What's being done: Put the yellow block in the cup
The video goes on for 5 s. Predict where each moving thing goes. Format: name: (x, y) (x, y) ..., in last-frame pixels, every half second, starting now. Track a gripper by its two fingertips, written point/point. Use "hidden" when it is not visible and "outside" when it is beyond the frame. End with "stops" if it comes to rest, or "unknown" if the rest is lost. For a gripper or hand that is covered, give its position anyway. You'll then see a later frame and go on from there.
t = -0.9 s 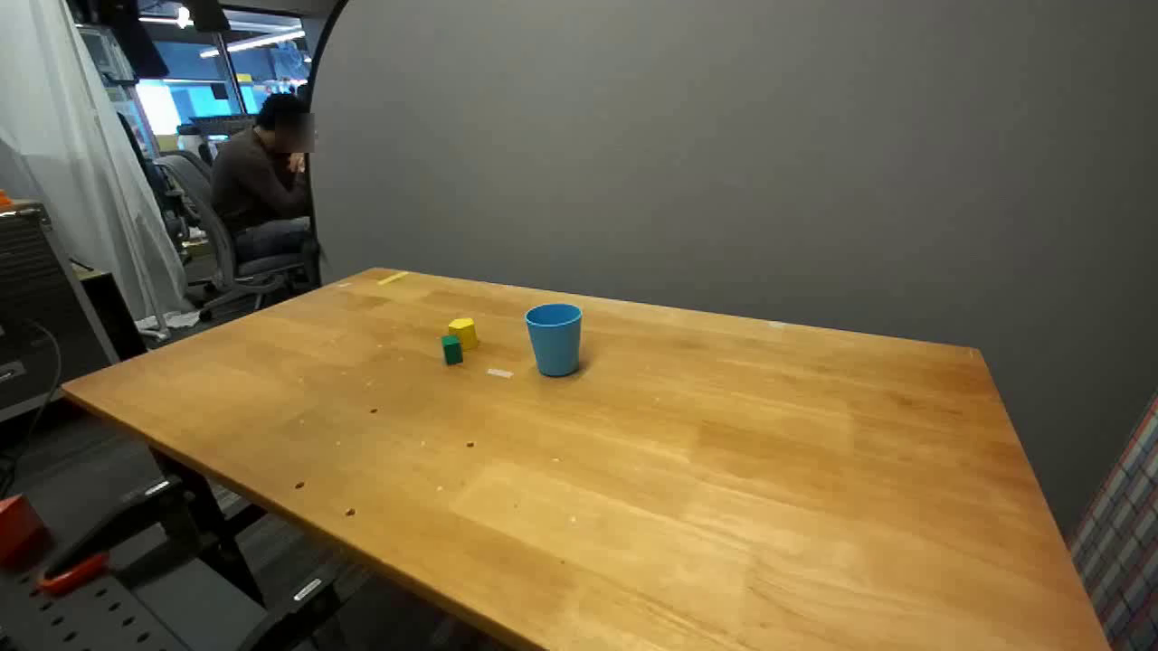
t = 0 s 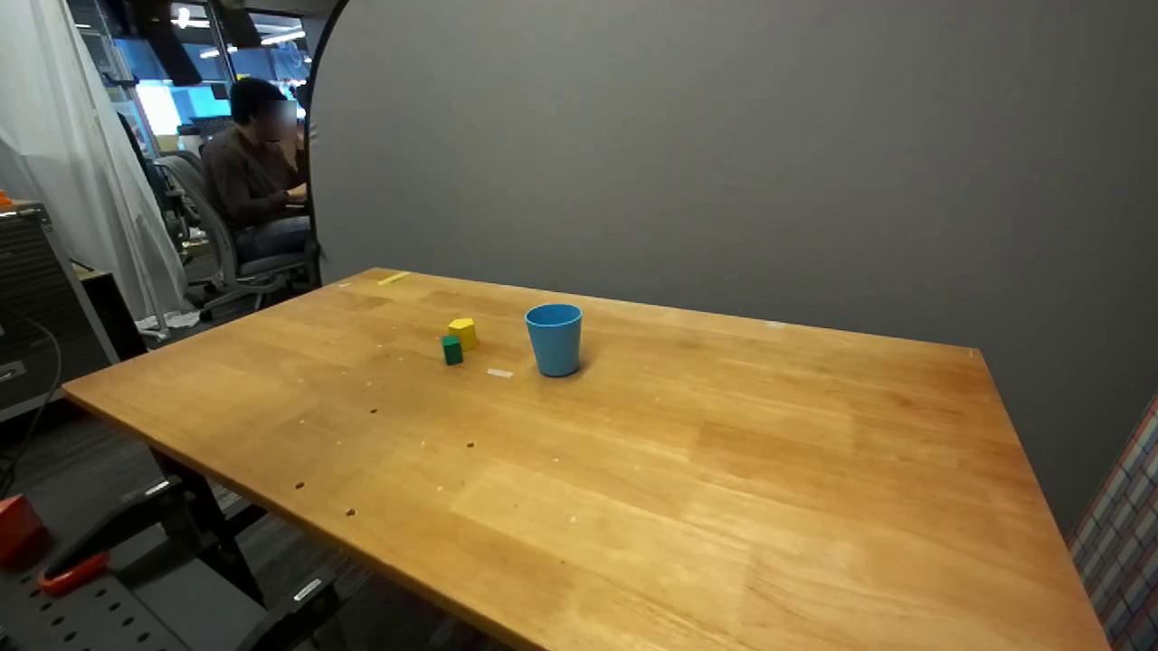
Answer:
yellow block: (463, 335) (463, 335) (463, 335) (463, 335) (463, 335) (461, 335) (490, 294) (520, 237) (541, 238) (555, 277) hidden
gripper: (253, 46)/(197, 82) (364, 158)/(307, 165) (427, 237)/(374, 235) (458, 283)/(408, 281) (477, 312)/(429, 308) (477, 334)/(439, 331) (494, 313)/(473, 312) (540, 205)/(520, 209) (553, 237)/(535, 241) (569, 276)/(551, 277) (570, 286)/(541, 282)

